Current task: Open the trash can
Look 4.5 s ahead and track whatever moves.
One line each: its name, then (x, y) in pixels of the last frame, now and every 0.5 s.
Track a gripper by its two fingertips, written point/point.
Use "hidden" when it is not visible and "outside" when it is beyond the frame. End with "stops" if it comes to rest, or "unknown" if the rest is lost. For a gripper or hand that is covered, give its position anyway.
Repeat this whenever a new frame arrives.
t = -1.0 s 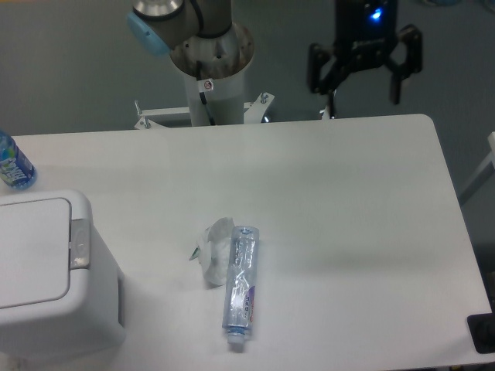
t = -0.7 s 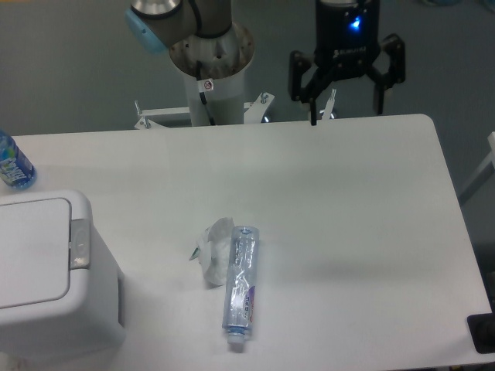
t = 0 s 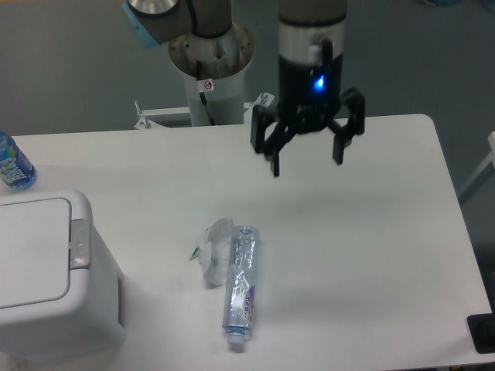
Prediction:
gripper: (340, 158)/(282, 169) (290, 204)/(233, 220) (216, 218)/(155, 229) (175, 226)/(112, 234) (161, 231)/(98, 237) (155, 235)/(92, 241) (152, 238)/(89, 244) (149, 239)/(87, 245) (171, 240)/(101, 248) (301, 212)/(240, 232)

